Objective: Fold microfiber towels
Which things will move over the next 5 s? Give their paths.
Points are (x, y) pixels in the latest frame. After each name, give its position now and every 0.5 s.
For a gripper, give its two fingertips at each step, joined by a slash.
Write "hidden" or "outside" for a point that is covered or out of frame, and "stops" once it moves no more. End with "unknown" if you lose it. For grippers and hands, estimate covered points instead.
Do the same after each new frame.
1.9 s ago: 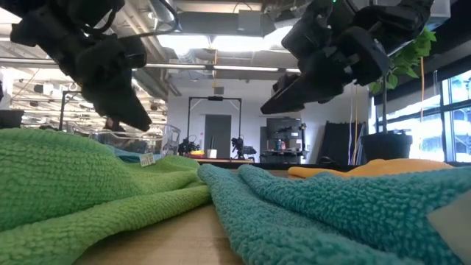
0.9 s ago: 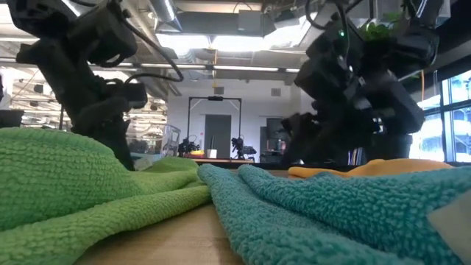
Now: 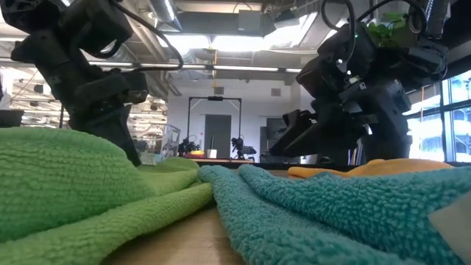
robot's left gripper: (134, 171)/(138, 167) (141, 162)/(146, 161) (131, 170)/(131, 170) (130, 166)/(131, 165) (134, 158)/(134, 157) (131, 160)/(131, 158) (112, 171)/(112, 169) (103, 174)/(103, 173) (134, 136)/(135, 134) (91, 144)/(86, 146) (98, 160)/(88, 165)
robot's right gripper: (286, 150)/(271, 149) (291, 174)/(274, 171) (282, 182)/(267, 178) (282, 183)/(266, 177) (275, 181)/(263, 175) (275, 179)/(263, 176) (275, 180)/(264, 177) (276, 181)/(264, 178) (276, 179)/(264, 177) (281, 157)/(259, 153) (271, 161)/(253, 154)

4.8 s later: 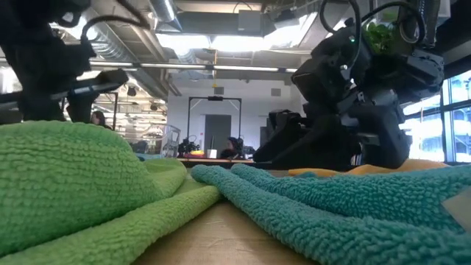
green microfiber towel: (87, 188) (87, 188) (87, 188) (87, 188) (87, 188) (85, 186) (81, 173) (94, 180) (95, 176) (95, 172) (104, 166)
teal microfiber towel: (352, 211) (352, 211) (352, 211) (352, 211) (352, 211) (352, 211) (352, 211) (361, 210) (379, 197) (397, 185) (408, 177)
robot's left gripper: (90, 153)/(84, 155) (111, 164)/(90, 174) (125, 157)/(101, 170) (132, 146)/(111, 159) (129, 147)/(114, 156) (123, 161)/(119, 164) (138, 114)/(138, 114) (134, 99)/(134, 99) (125, 95)/(125, 95) (139, 92)/(139, 92) (168, 57)/(168, 57)
robot's right gripper: (275, 161)/(255, 155) (269, 161)/(253, 155) (269, 165)/(253, 158) (269, 169)/(254, 162) (270, 170)/(255, 162) (269, 168)/(254, 161) (253, 138)/(240, 137) (283, 202)/(272, 197) (364, 185)/(357, 178) (368, 152)/(366, 147) (268, 80)/(262, 87)

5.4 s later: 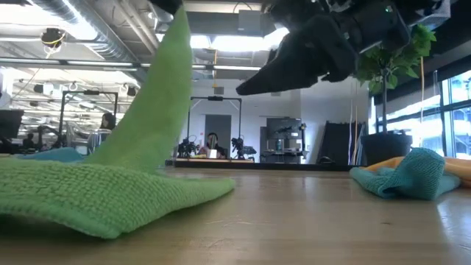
green microfiber towel: (121, 160) (129, 146) (130, 145) (130, 144) (131, 144) (131, 144) (131, 144) (131, 144) (135, 142) (149, 137) (188, 119)
robot's left gripper: (182, 17)/(182, 17) outside outside outside outside outside outside outside outside outside outside
robot's right gripper: (240, 89)/(237, 89) (220, 62)/(219, 58) (239, 77)/(226, 81) (231, 138)/(220, 134) (226, 140)/(220, 132) (218, 154)/(214, 143) (222, 160)/(215, 150) (214, 164)/(208, 155) (210, 170)/(208, 161) (231, 102)/(231, 101) (282, 18)/(282, 17)

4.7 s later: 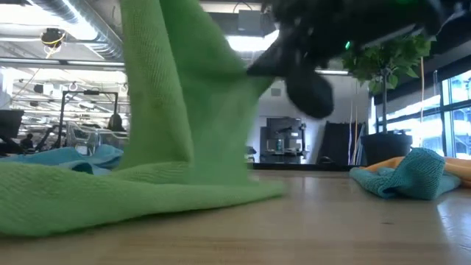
green microfiber towel: (169, 131) (201, 111) (201, 101) (195, 90) (198, 73) (194, 99) (179, 83) (171, 74) (166, 70) (199, 92) (199, 81)
robot's right gripper: (252, 66)/(252, 65) outside outside outside outside (276, 6)/(276, 5) outside outside outside outside outside

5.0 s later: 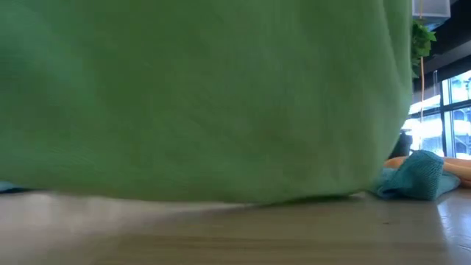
green microfiber towel: (199, 81) (221, 118) (209, 119) (197, 121) (191, 125) (186, 130) (183, 139) (181, 146) (183, 149) (187, 157) (193, 168)
robot's left gripper: outside outside outside (129, 25)/(129, 25) outside outside (110, 40)/(110, 40) (114, 54)/(114, 54) (109, 49)/(109, 49) (89, 105)/(89, 105) (100, 94)/(100, 94)
robot's right gripper: outside outside (273, 51)/(273, 51) (266, 46)/(266, 46) outside outside (269, 67)/(269, 67) (267, 93)/(267, 92) (299, 105)/(299, 105) (319, 136)/(319, 136) (327, 130)/(326, 130)

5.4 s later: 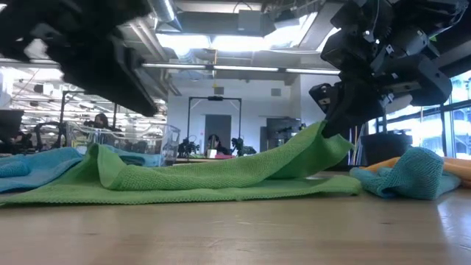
green microfiber towel: (197, 177) (197, 177) (197, 177) (197, 177) (197, 177) (198, 170) (196, 158) (187, 149) (181, 154) (181, 159) (185, 162)
robot's left gripper: (158, 116)/(155, 116) (167, 149)/(161, 141) (175, 168)/(170, 163) (166, 181)/(158, 174) (170, 174)/(164, 167) (168, 156)/(168, 156) (127, 135)/(127, 135) (139, 88)/(139, 88) (128, 88)/(128, 88) (129, 83)/(129, 83) (94, 134)/(94, 134)
robot's right gripper: (325, 130)/(324, 130) (325, 130)/(324, 130) (327, 132)/(326, 132) (329, 134)/(328, 134) (331, 137)/(330, 136) (331, 136)/(330, 136) (302, 104)/(301, 104) (266, 78)/(265, 78) (262, 115)/(262, 114) (277, 135)/(276, 135) (310, 142)/(309, 142)

